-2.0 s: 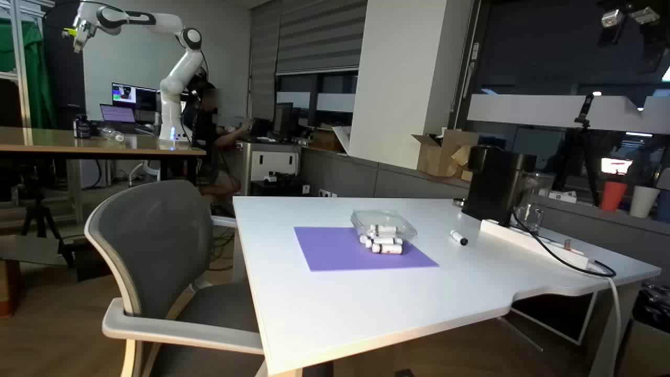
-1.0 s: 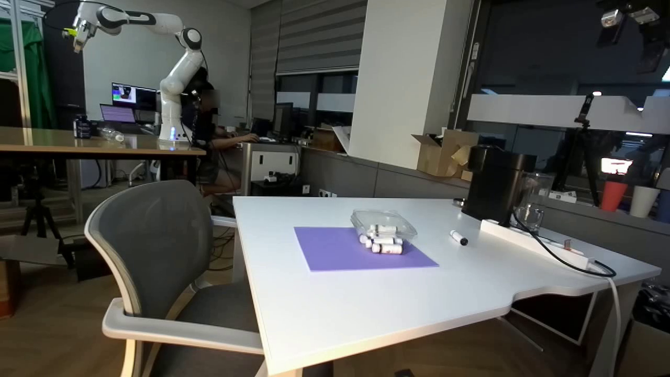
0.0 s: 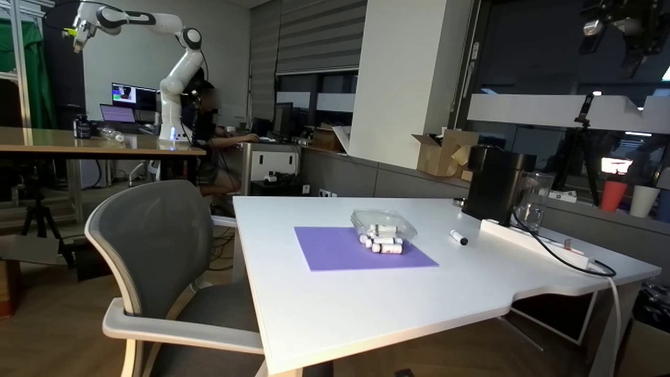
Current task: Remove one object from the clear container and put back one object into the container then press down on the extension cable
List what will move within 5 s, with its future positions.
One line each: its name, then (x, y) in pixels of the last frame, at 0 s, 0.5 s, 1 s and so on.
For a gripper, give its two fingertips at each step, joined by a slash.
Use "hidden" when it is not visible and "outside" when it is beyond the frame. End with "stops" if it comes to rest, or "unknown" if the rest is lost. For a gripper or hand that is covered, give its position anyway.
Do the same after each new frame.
gripper: (620, 77)/(587, 55) (564, 124)/(537, 105) (517, 162)/(490, 146) (488, 189)/(461, 176) (462, 205)/(438, 190) (449, 212)/(426, 196) (449, 212)/(426, 197) (430, 212)/(411, 197) (416, 217)/(402, 204) (408, 217)/(395, 207) (396, 213)/(385, 205)

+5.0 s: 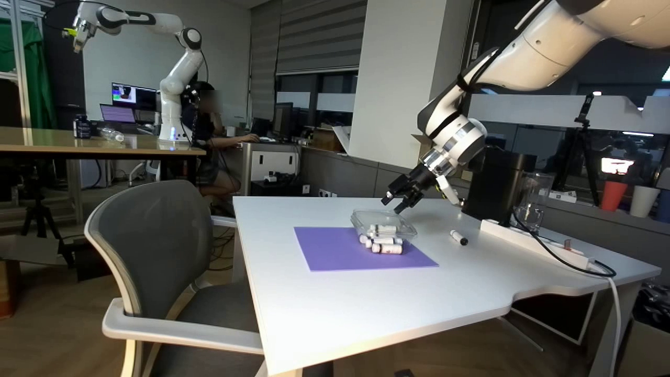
clear plastic hinged container: (383, 225) (383, 222) (382, 217) (377, 212) (369, 218) (355, 230) stops
gripper: (396, 213)/(385, 205) (391, 207)/(380, 195) (392, 194)/(383, 173) (377, 180)/(373, 151) (353, 195)/(348, 165) (379, 198)/(369, 174) (401, 211)/(389, 196) (402, 213)/(390, 199) (397, 225)/(394, 219) (385, 226)/(389, 231) (379, 227)/(382, 233)

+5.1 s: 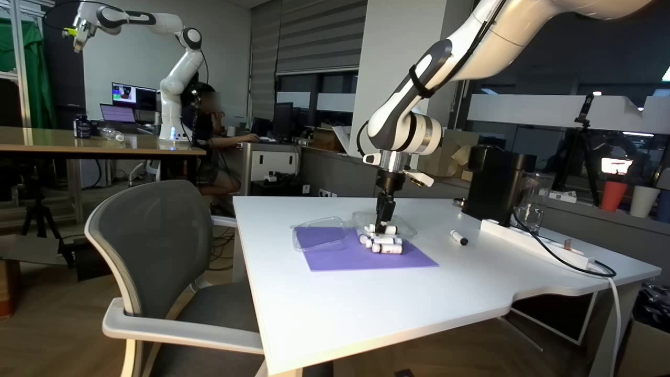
white marker with black cap: (383, 229) (385, 208) (409, 208) (435, 210) (433, 215) (436, 214) (436, 215) (437, 217) (438, 221) (436, 226) (433, 227)
gripper: (378, 227)/(381, 232) (379, 208)/(379, 210) (424, 179)/(423, 179) (440, 205)/(436, 203) (433, 217)/(428, 214) (438, 215)/(433, 211) (438, 216)/(432, 212) (438, 217)/(433, 213) (441, 223)/(435, 219) (441, 227)/(435, 223) (444, 225)/(430, 216)

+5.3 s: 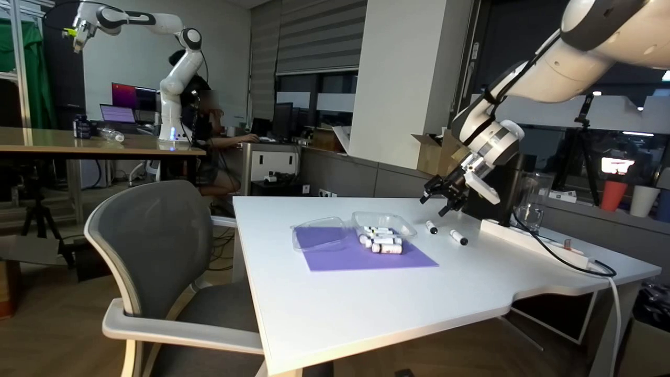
gripper: (440, 215)/(423, 204) (420, 221)/(408, 213) (415, 221)/(408, 222) (421, 193)/(410, 201) (450, 186)/(432, 191) (469, 211)/(447, 209) (466, 229)/(443, 221) (469, 230)/(445, 222) (475, 234)/(450, 227) (476, 238)/(452, 232) (468, 238)/(456, 236)

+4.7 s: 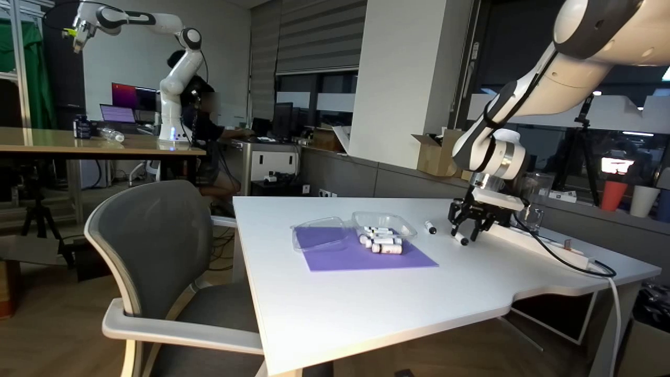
white marker with black cap: (460, 238) (463, 237) (445, 217) (432, 208) (422, 221) (416, 220) (409, 219) (402, 220) (393, 224) (383, 228) (379, 231)
gripper: (473, 239)/(454, 235) (465, 237)/(457, 236) (443, 217)/(438, 216) (425, 206)/(422, 206) (413, 218)/(413, 219) (413, 221)/(413, 222) (407, 220)/(408, 222) (390, 217)/(391, 220) (372, 220)/(375, 226) (395, 196)/(397, 208) (474, 198)/(474, 205)

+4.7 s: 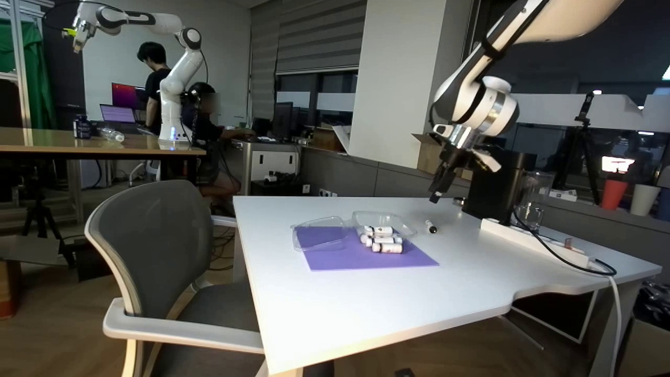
white power strip: (534, 242) (535, 243) (536, 243) (538, 244) (545, 245) stops
gripper: (432, 193)/(434, 203) (499, 208)/(497, 212) (510, 219)/(509, 220) (513, 218)/(513, 218) (538, 214)/(538, 214) (527, 198)/(526, 198) (553, 203)/(553, 203) (602, 218)/(602, 218) (627, 224)/(627, 224) (625, 227)/(625, 227) (624, 240)/(624, 240)

